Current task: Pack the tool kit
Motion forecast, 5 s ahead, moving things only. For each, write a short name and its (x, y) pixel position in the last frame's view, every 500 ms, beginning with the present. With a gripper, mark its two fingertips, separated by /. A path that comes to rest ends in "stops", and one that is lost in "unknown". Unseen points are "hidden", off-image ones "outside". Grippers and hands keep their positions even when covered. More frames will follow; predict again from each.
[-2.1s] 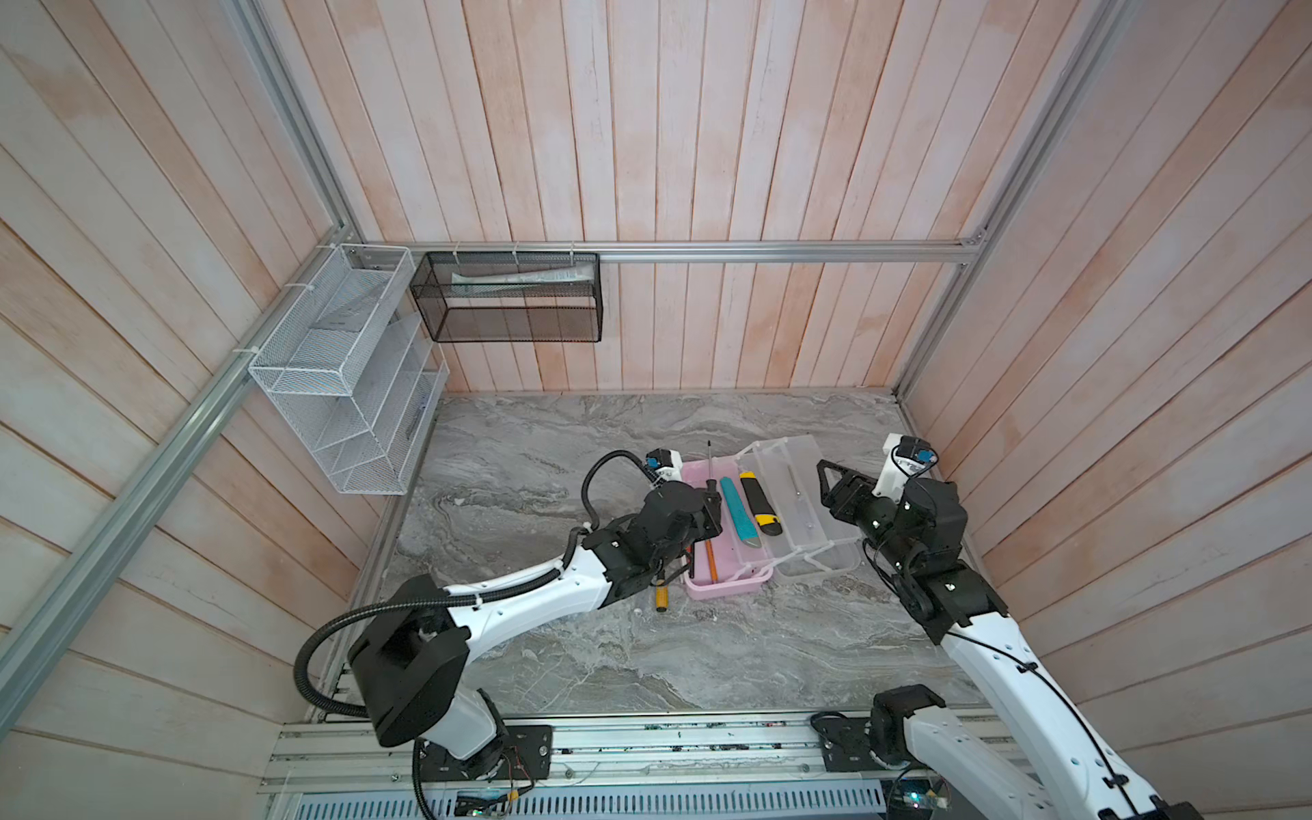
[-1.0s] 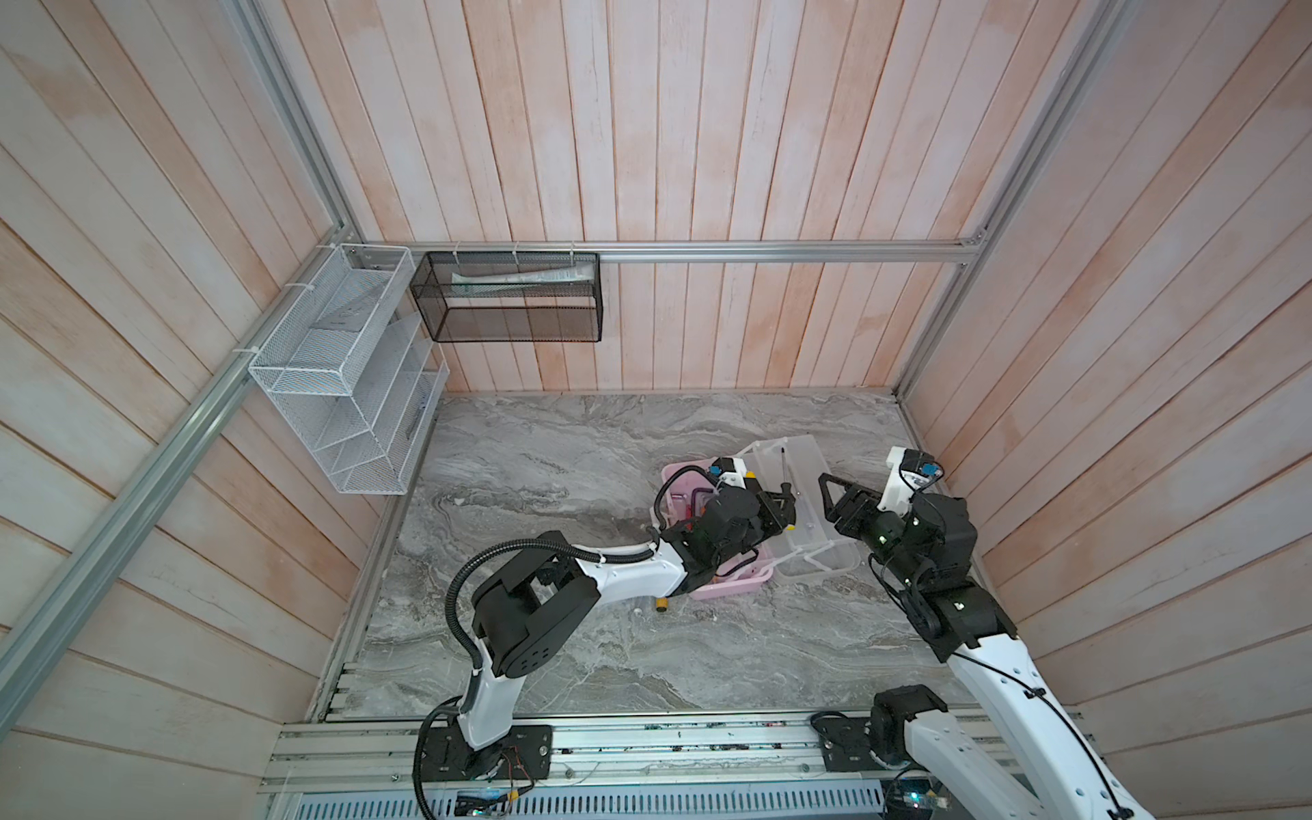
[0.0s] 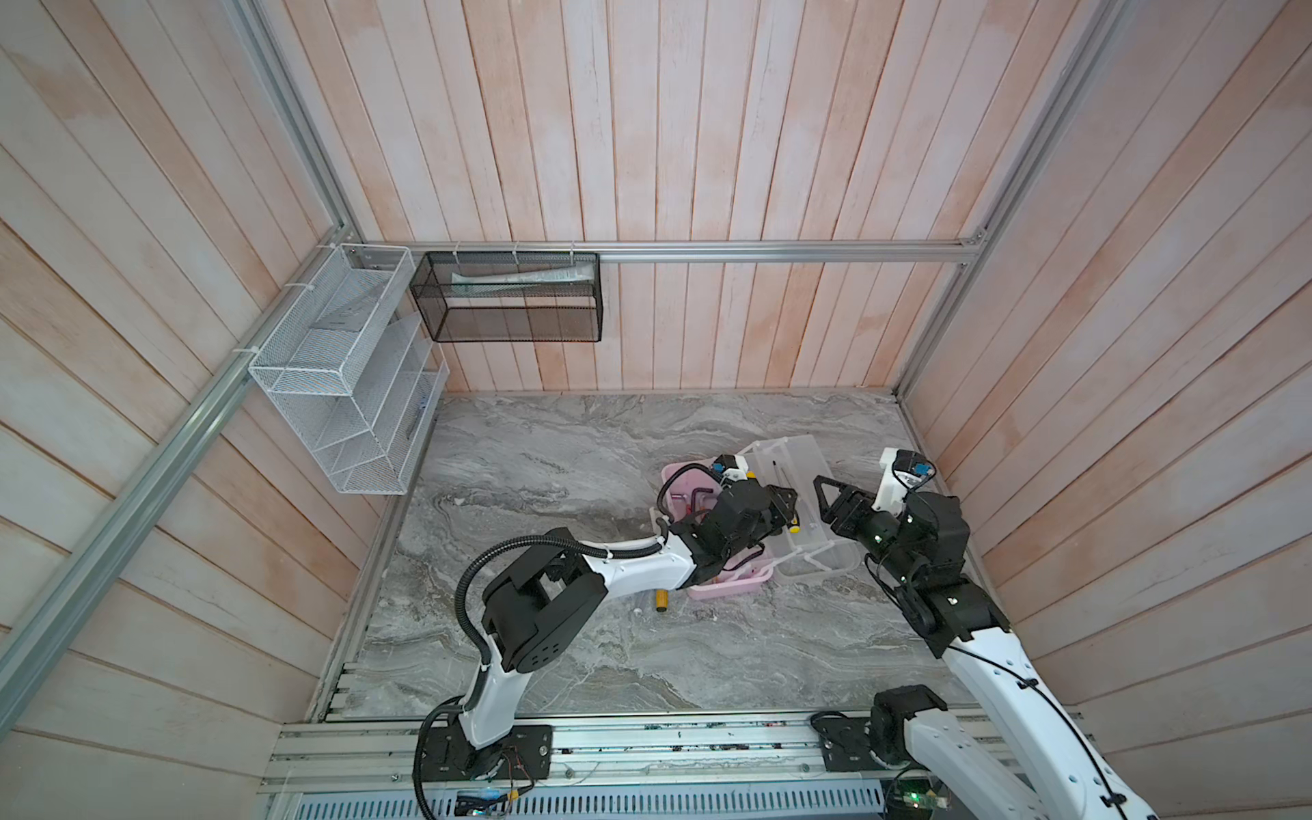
robot's left gripper: (783, 501)/(795, 493) (767, 483)/(795, 478) (666, 524)/(699, 522) (619, 556)/(648, 551) (587, 595)/(613, 586) stops
robot's right gripper: (818, 478)/(840, 487) (812, 481)/(834, 489) (776, 494)/(800, 499) (705, 512)/(724, 510) (631, 573)/(660, 563) (647, 591)/(666, 586) (653, 598)/(671, 593) (652, 596)/(669, 592) stops

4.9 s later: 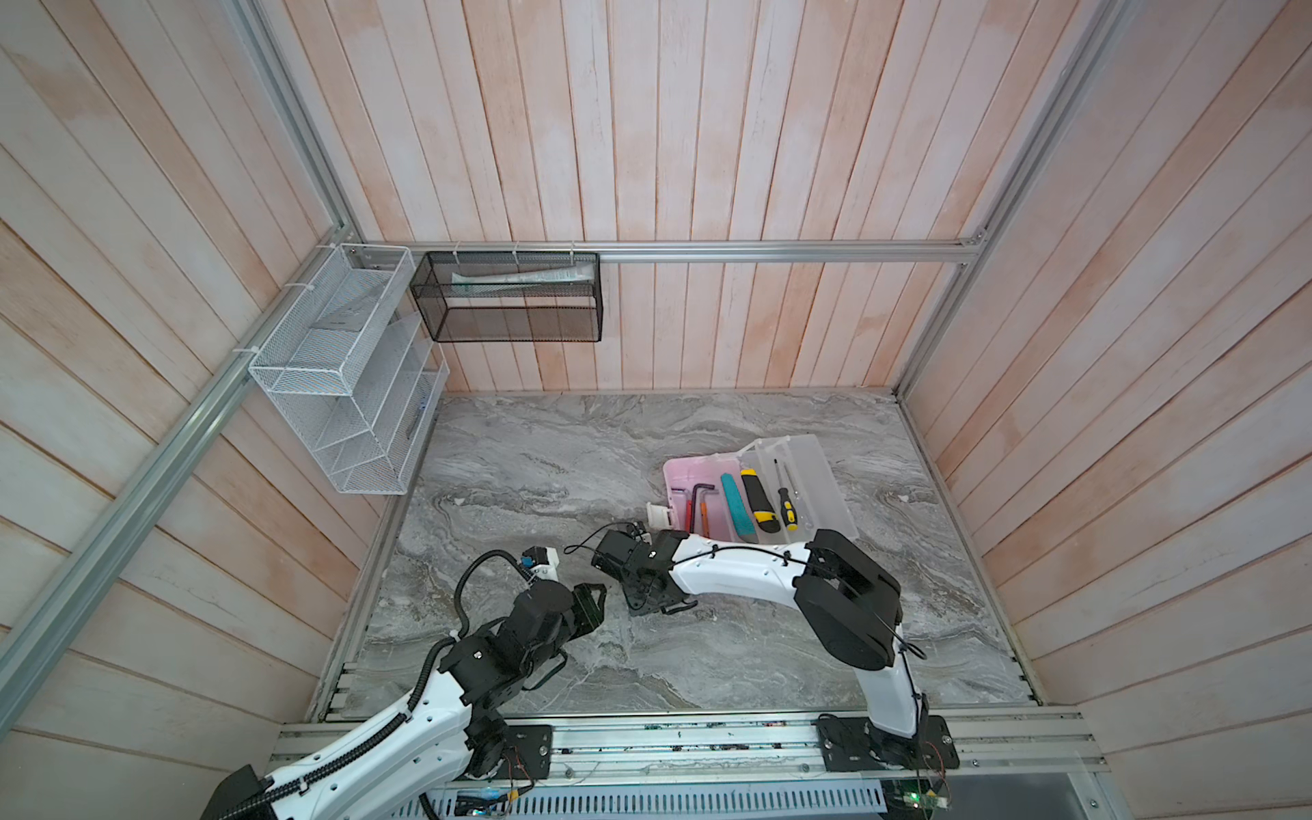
orange-handled screwdriver: hidden (660, 574) (660, 574) hidden hidden hidden hidden hidden hidden hidden (828, 494)
robot's left gripper: (581, 598)/(604, 589) (580, 598)/(603, 589) (584, 596)/(606, 588) (585, 592)/(607, 584) (582, 582)/(605, 574) (583, 578)/(605, 571) (585, 573)/(608, 567) (589, 575)/(612, 568) (589, 574)/(612, 568) (592, 569)/(616, 563) (577, 570)/(602, 562)
robot's right gripper: (645, 597)/(660, 592) (652, 590)/(663, 587) (654, 589)/(663, 587) (647, 586)/(656, 582) (643, 569)/(651, 565) (776, 475)/(786, 474) (822, 485)/(832, 485) (825, 501)/(835, 501) (814, 508)/(838, 506) (762, 477)/(785, 475) (654, 535)/(675, 526)

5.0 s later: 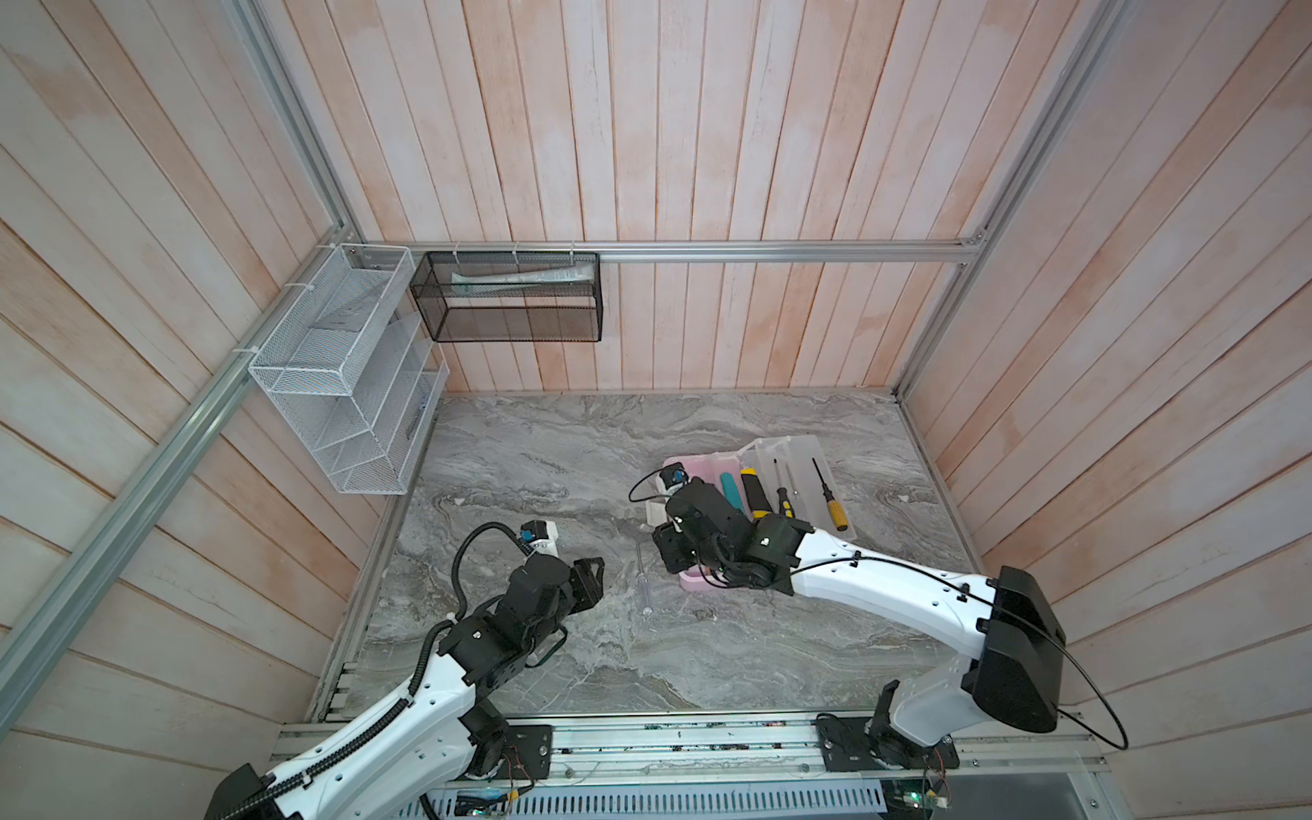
robot's left gripper: (577, 570)/(602, 562) (564, 568)/(588, 559) (565, 575)/(588, 566) (565, 576)/(589, 567) (565, 580)/(588, 571) (565, 581)/(589, 572) (560, 559)/(584, 550) (570, 535)/(596, 528) (580, 537)/(605, 530) (587, 530)/(612, 524) (582, 513)/(607, 506)
robot's right gripper: (654, 535)/(675, 526) (634, 570)/(650, 562) (635, 599)/(651, 591) (636, 597)/(651, 590) (636, 595)/(647, 589) (637, 592)/(641, 590) (652, 533)/(657, 531) (790, 478)/(795, 477) (817, 498)/(823, 497) (816, 506)/(822, 505) (813, 495)/(833, 494)

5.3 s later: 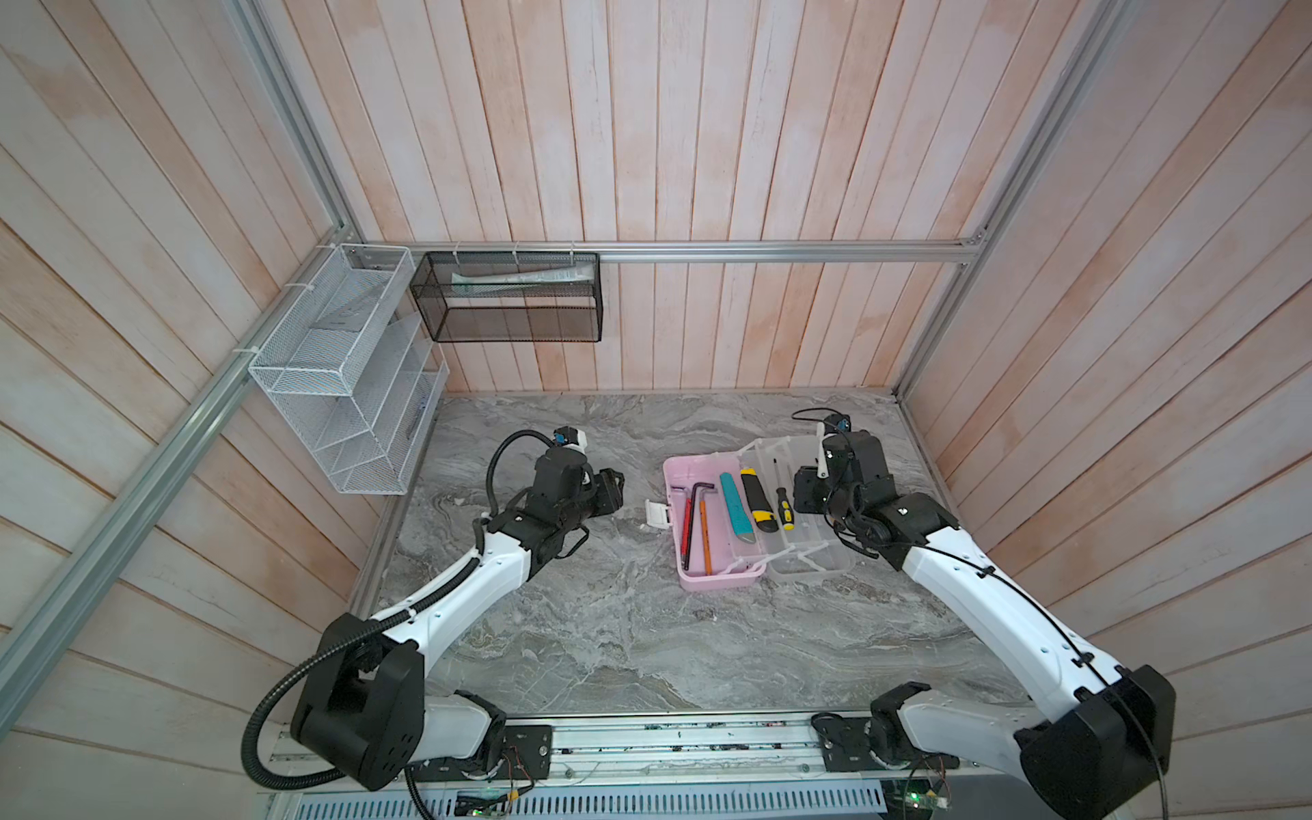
pink toolbox with clear lid: (754, 510) (754, 510) (754, 510) (750, 515) (733, 522) (713, 530) (708, 533) (707, 531) (705, 529) (719, 516) (708, 506)
black and yellow screwdriver: (783, 496) (783, 496) (783, 496) (780, 501) (761, 507) (736, 514) (732, 516) (730, 515) (730, 511) (726, 497) (696, 490)
orange-handled screwdriver: hidden hidden hidden hidden hidden (785, 519) (781, 517) (779, 515) (777, 511) (775, 499) (748, 494)
small clear-handled screwdriver: hidden hidden hidden (800, 515) (782, 516) (758, 518) (751, 521) (748, 519) (748, 515) (746, 501) (720, 496)
robot's left gripper: (597, 484)/(622, 478) (650, 471)/(673, 469) (660, 467)/(681, 467) (666, 473)/(673, 473) (655, 476)/(658, 475) (627, 486)/(629, 485) (619, 492)/(622, 492) (619, 493)/(622, 492) (620, 491)/(623, 490) (636, 491)/(645, 487) (639, 487)/(648, 483)
robot's right gripper: (796, 477)/(816, 478) (783, 485)/(802, 486) (785, 484)/(805, 485) (791, 490)/(810, 492) (795, 485)/(814, 488) (815, 508)/(838, 516) (793, 564)/(809, 571) (790, 572)/(797, 575) (794, 569)/(796, 569) (810, 541)/(812, 542) (783, 510)/(786, 510)

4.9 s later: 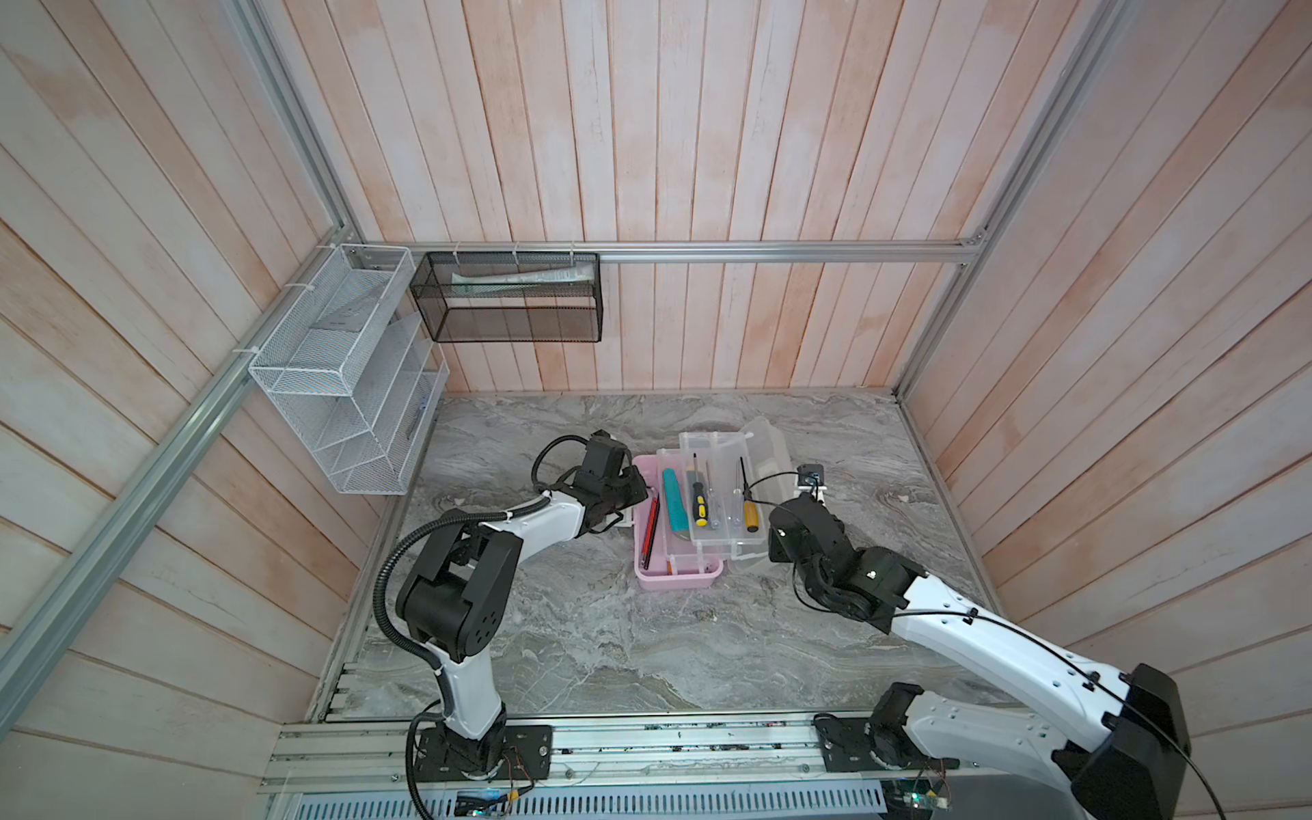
robot's left gripper: (638, 487)/(647, 484) (643, 489)/(652, 485) (643, 494)/(653, 489) (624, 477)/(640, 468) (611, 502)/(631, 495) (624, 513)/(642, 507) (637, 514)/(644, 510) (638, 514)/(641, 512) (644, 504)/(651, 501) (647, 501)/(653, 499) (656, 502)/(663, 500)
robot's right gripper: (788, 514)/(791, 514) (732, 499)/(737, 499) (661, 519)/(678, 512) (687, 490)/(707, 486) (683, 514)/(702, 508) (680, 527)/(693, 523) stops

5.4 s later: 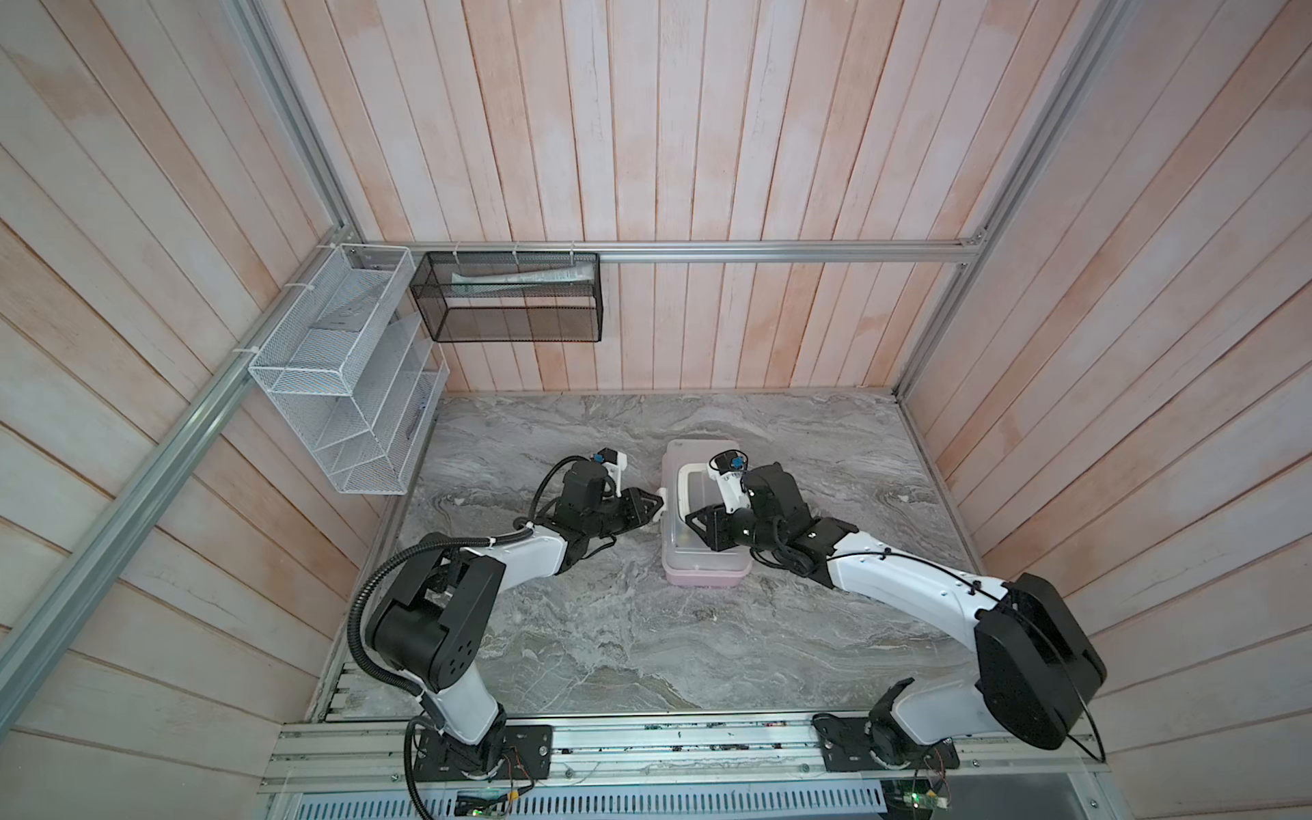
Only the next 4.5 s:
robot's left gripper: (656, 505)/(664, 502) (657, 509)/(665, 506) (662, 510)/(669, 507) (661, 513)/(669, 510) (651, 511)/(664, 506) (644, 506)/(658, 501) (648, 504)/(660, 499) (653, 501)/(659, 499) (629, 484)/(646, 478) (556, 462)/(605, 453)
robot's right gripper: (687, 519)/(697, 517) (684, 519)/(693, 517) (682, 517)/(690, 515) (681, 516)/(689, 514) (702, 507)/(712, 505) (734, 487)/(753, 488) (726, 493)/(739, 493) (725, 492)/(736, 492) (735, 480)/(747, 480) (768, 451)/(804, 451)

